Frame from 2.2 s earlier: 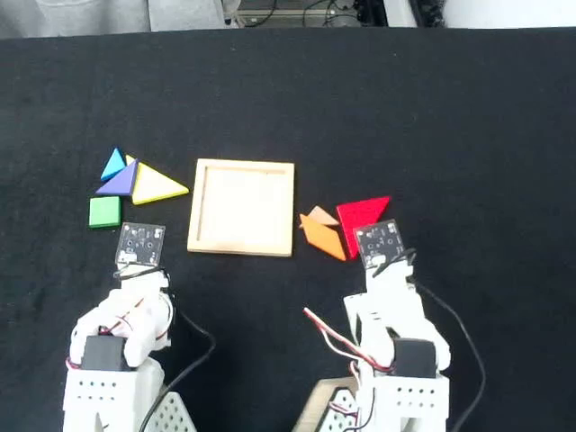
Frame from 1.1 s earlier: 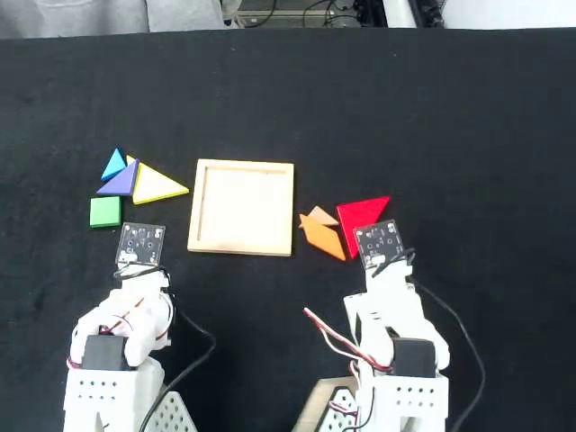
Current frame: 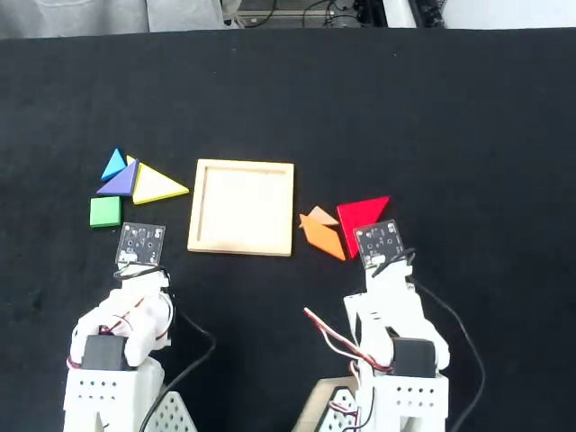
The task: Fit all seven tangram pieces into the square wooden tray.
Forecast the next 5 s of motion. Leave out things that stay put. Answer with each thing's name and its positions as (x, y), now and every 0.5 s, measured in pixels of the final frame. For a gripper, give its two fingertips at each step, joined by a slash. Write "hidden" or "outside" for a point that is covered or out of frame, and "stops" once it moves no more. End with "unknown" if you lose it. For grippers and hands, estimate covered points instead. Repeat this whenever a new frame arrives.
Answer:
left gripper: (149, 286)/(155, 286) (149, 286)/(155, 286) (151, 284)/(157, 285) (154, 281)/(160, 282) (115, 257)/(121, 255) (98, 209)/(104, 209) (100, 175)/(105, 175) (113, 168)/(120, 168) (120, 166)/(127, 166) (129, 170)/(137, 170) (123, 177)/(131, 177)
right gripper: (370, 290)/(376, 289) (370, 290)/(376, 289) (370, 254)/(377, 253) (371, 195)/(378, 194) (346, 200)/(353, 199) (341, 215)/(348, 213) (340, 221)/(347, 220) stops

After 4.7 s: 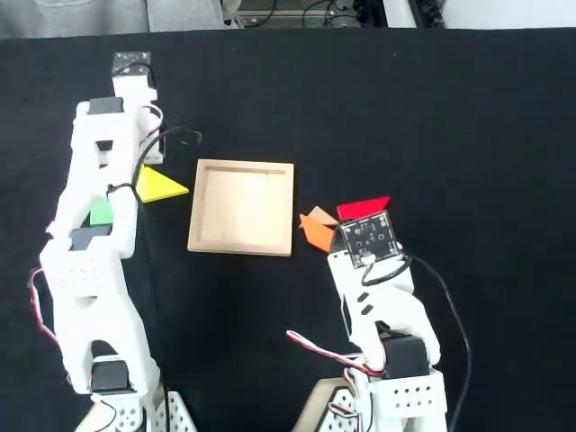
large yellow triangle: (151, 184) (146, 187) (147, 187) (148, 187) (148, 187) (152, 206) (166, 220) (166, 220) (165, 219) (161, 216) (148, 214)
green square: (105, 212) (105, 212) (105, 212) (105, 212) (105, 212) (102, 219) (96, 229) stops
left gripper: (134, 171)/(141, 171) (116, 181)/(123, 181) (114, 179)/(124, 180) (122, 167)/(132, 168) (122, 168)/(131, 169) (115, 200)/(124, 202) (134, 209)/(144, 211) (144, 213)/(184, 235) (147, 210)/(190, 227) (143, 206)/(187, 220) (131, 204)/(175, 213)

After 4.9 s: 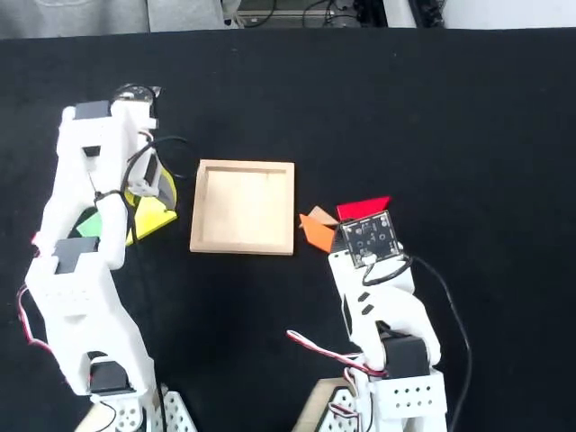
large yellow triangle: (148, 214) (148, 214) (148, 214) (146, 214) (141, 219) (137, 228) stops
green square: (96, 229) (96, 229) (96, 229) (96, 229) (93, 227) (79, 222) (66, 220) (66, 220) hidden hidden hidden
left gripper: (131, 203)/(174, 212) (128, 205)/(179, 214) (125, 206)/(184, 216) (126, 206)/(180, 217) (128, 206)/(174, 217) (125, 201)/(172, 214) (97, 198)/(148, 222) (95, 227)/(143, 269) (103, 226)/(144, 267) (111, 226)/(145, 264) (117, 226)/(146, 263)

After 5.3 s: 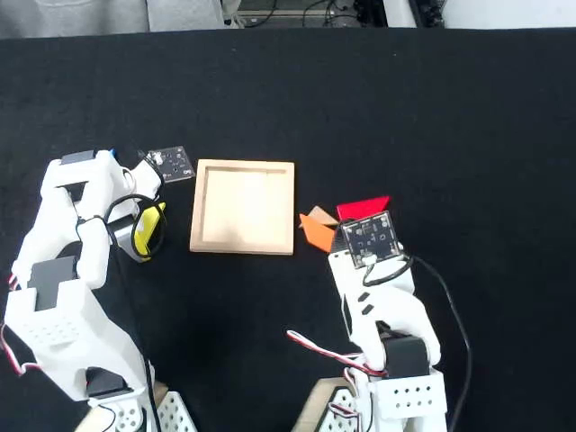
large yellow triangle: (139, 230) (138, 229) (140, 216) (168, 195) (210, 190) (221, 195) (221, 203) (224, 201) (221, 202) (216, 203) (216, 203)
left gripper: (117, 226)/(146, 263) (119, 226)/(144, 260) (126, 215)/(148, 244) (155, 192)/(189, 212) (193, 186)/(243, 196) (203, 195)/(251, 199) (197, 199)/(248, 201) (232, 197)/(271, 209) (235, 212)/(246, 220) (223, 208)/(234, 216) (168, 182)/(184, 185)

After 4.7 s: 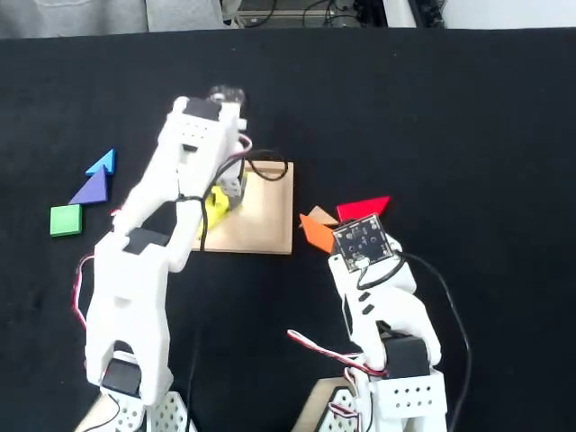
large red triangle: (359, 220) (359, 220) (359, 220) (359, 220) (359, 220) (358, 227) (356, 254) stops
orange parallelogram: (322, 237) (322, 237) (322, 237) (322, 237) (322, 237) (320, 237) (309, 240) stops
left gripper: (216, 203)/(228, 211) (136, 168)/(155, 168) (95, 229)/(108, 228) (106, 252)/(117, 249) (112, 264)/(122, 260) stops
right gripper: (340, 229)/(347, 226) (340, 229)/(347, 226) (345, 222)/(351, 220) (358, 196)/(364, 194) (367, 193)/(375, 190) (376, 216)/(383, 212) (389, 242)/(394, 233) (376, 254)/(381, 234) (363, 266)/(367, 234) (352, 272)/(356, 228) (357, 272)/(359, 229)

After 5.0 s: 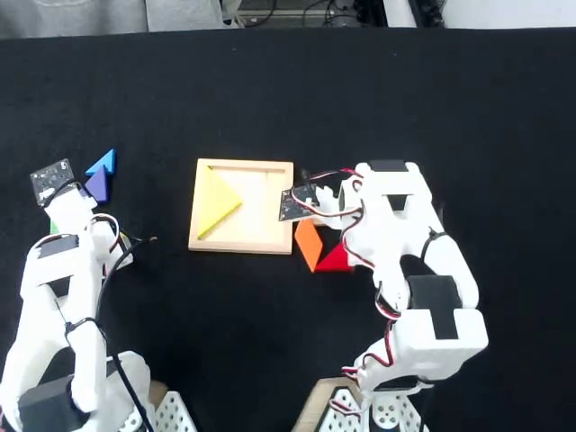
large red triangle: (354, 255) (353, 255) (346, 251) (312, 231) (278, 212) (249, 215) (240, 221) (236, 224) stops
right gripper: (357, 272)/(359, 229) (356, 272)/(357, 230) (348, 268)/(349, 228) (315, 250)/(314, 210) (282, 232)/(280, 192) (249, 229)/(249, 191) (239, 235)/(241, 197) (234, 238)/(237, 200) (231, 240)/(236, 202) (230, 239)/(239, 198) (216, 213)/(231, 175)

